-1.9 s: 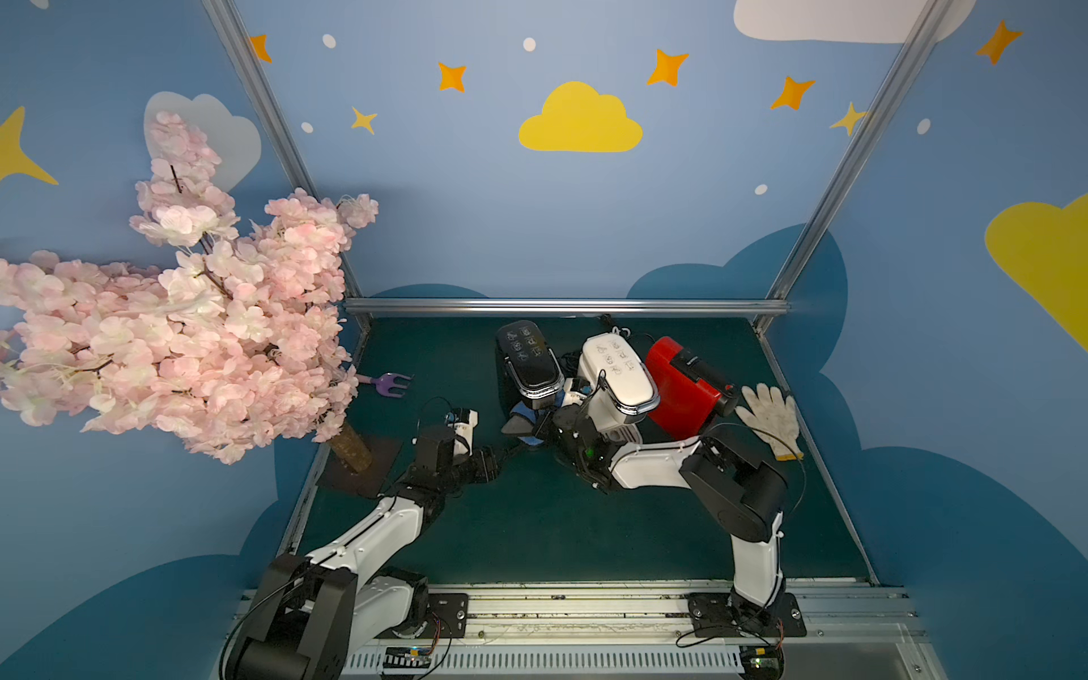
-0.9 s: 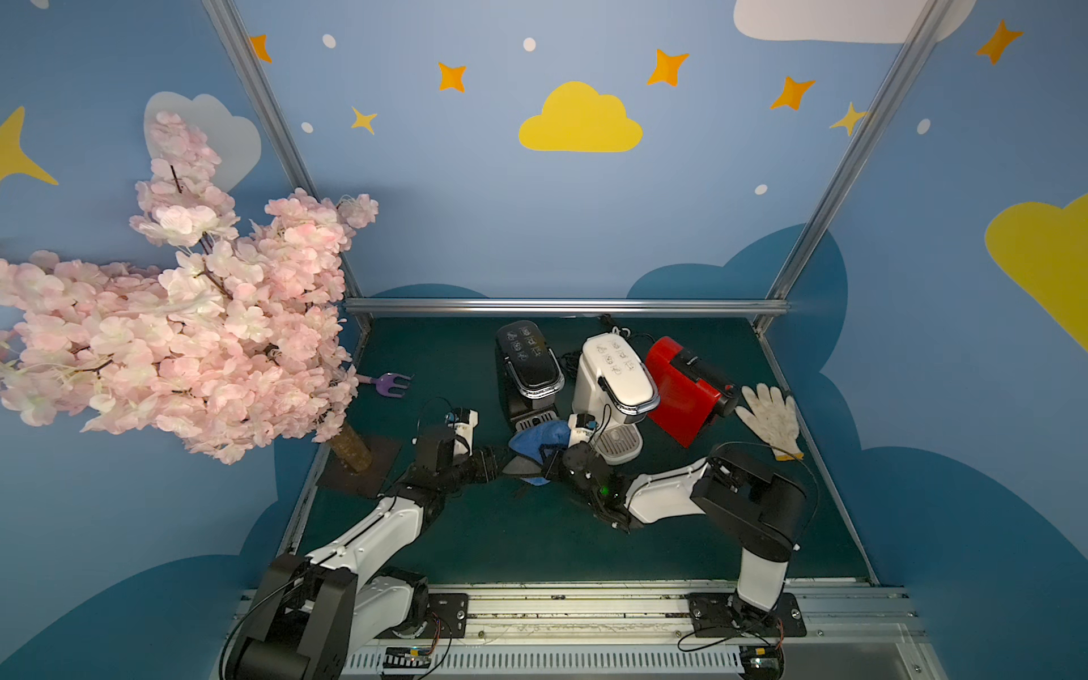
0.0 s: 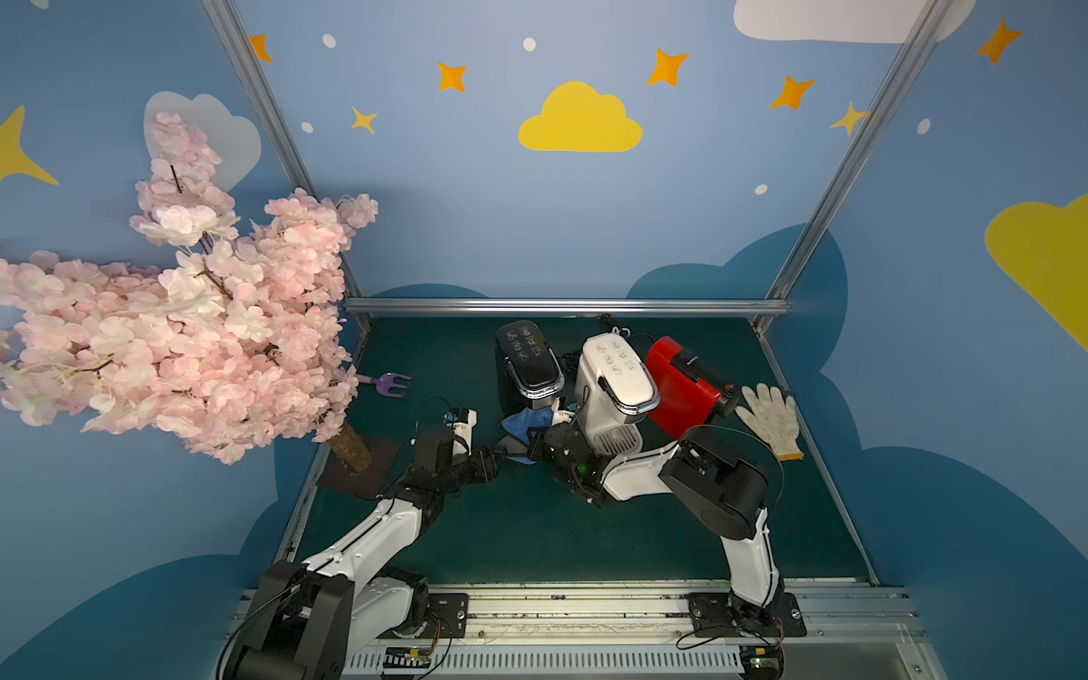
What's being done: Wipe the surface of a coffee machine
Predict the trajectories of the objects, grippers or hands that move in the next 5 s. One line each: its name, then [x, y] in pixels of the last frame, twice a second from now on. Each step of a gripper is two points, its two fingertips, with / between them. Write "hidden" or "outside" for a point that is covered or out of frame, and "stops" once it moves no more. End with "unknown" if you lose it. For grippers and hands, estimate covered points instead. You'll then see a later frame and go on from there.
blue and gray cloth: [527, 435] [529, 440] [532, 445] [534, 450] [533, 449] [532, 447] [527, 444] [491, 425] [499, 416] [507, 408] [513, 406]
left gripper: [507, 454]/[507, 469] [516, 458]/[516, 473] [526, 463]/[525, 476] [536, 467]/[534, 479] [538, 460]/[536, 475] [539, 455]/[537, 471] [532, 454]/[532, 462] [502, 436]/[502, 443] [509, 425]/[509, 432] [515, 415]/[515, 422] [520, 412]/[520, 418]
right gripper: [527, 433]/[525, 440] [529, 439]/[528, 445] [532, 444]/[531, 450] [534, 449]/[534, 456] [532, 446]/[532, 452] [530, 442]/[530, 450] [532, 439]/[534, 456] [553, 447]/[554, 460] [563, 459]/[566, 470] [573, 471]/[578, 481] [582, 471]/[588, 483]

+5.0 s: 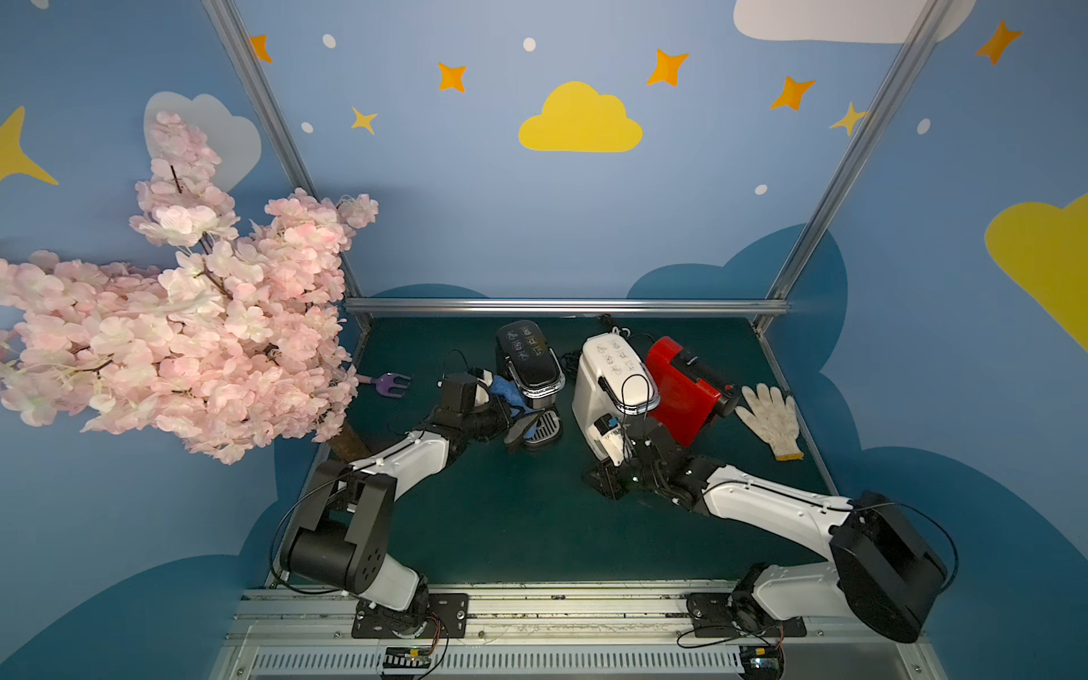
blue and gray cloth: [513, 406] [494, 385] [480, 352] [488, 382] [491, 388] [489, 373] [490, 386] [493, 398] [494, 373] [503, 413] [505, 417]
left gripper: [520, 411]/[520, 418] [501, 394]/[501, 400] [490, 360]/[490, 367] [496, 388]/[496, 395] [500, 393]/[500, 400] [498, 379]/[498, 386] [501, 390]/[501, 397] [503, 401]/[503, 407] [505, 382]/[505, 388] [513, 418]/[513, 425] [513, 422]/[513, 429]

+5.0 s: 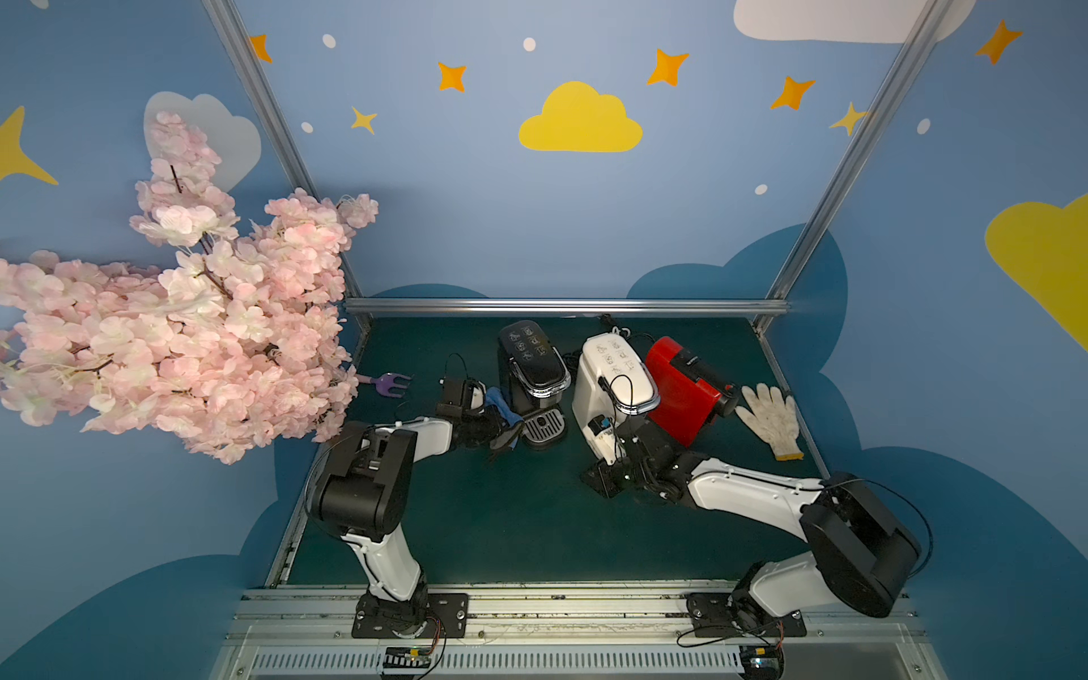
blue and gray cloth: [505, 418] [501, 398] [501, 399] [505, 412] [501, 392] [504, 395] [517, 424] [501, 386] [518, 355] [533, 337] [512, 311]
left gripper: [513, 423]/[513, 430] [510, 404]/[510, 411] [510, 405]/[510, 412] [513, 416]/[513, 423] [511, 399]/[511, 406] [515, 402]/[515, 409] [526, 426]/[526, 433] [515, 394]/[515, 401] [532, 365]/[532, 372] [543, 344]/[543, 351] [522, 320]/[522, 326]

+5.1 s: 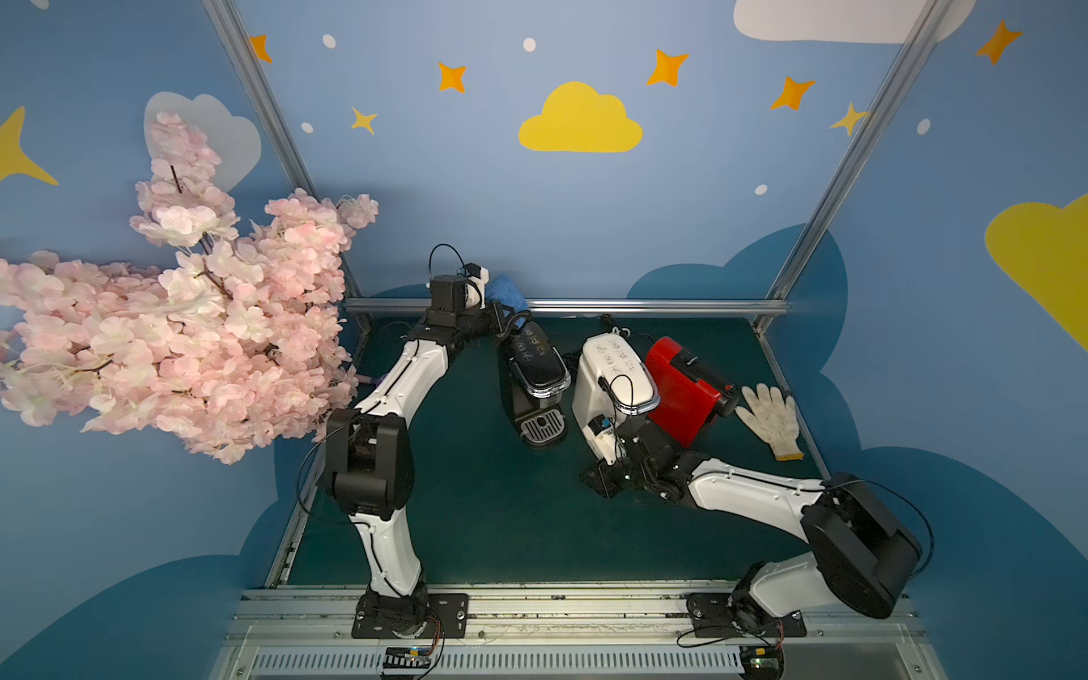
blue and gray cloth: [507, 306] [503, 346] [506, 369] [504, 394] [498, 416] [500, 448] [504, 471] stops
black coffee machine: [534, 379] [542, 387] [549, 397] stops
left gripper: [517, 314]/[517, 321] [512, 351]/[512, 358] [514, 374]/[514, 381] [512, 399]/[512, 406] [508, 421]/[508, 428] [512, 454]/[512, 460] [510, 468]/[510, 478] [492, 457]/[492, 473] [462, 441]/[463, 459] [447, 424]/[452, 444] [449, 425]/[454, 444]
right gripper: [580, 474]/[587, 484] [580, 474]/[587, 484] [580, 474]/[587, 484] [580, 474]/[587, 484] [580, 474]/[587, 484] [580, 477]/[587, 487] [588, 472]/[595, 484] [608, 459]/[614, 474] [672, 457]/[673, 474] [726, 440]/[723, 459] [724, 429]/[721, 448]

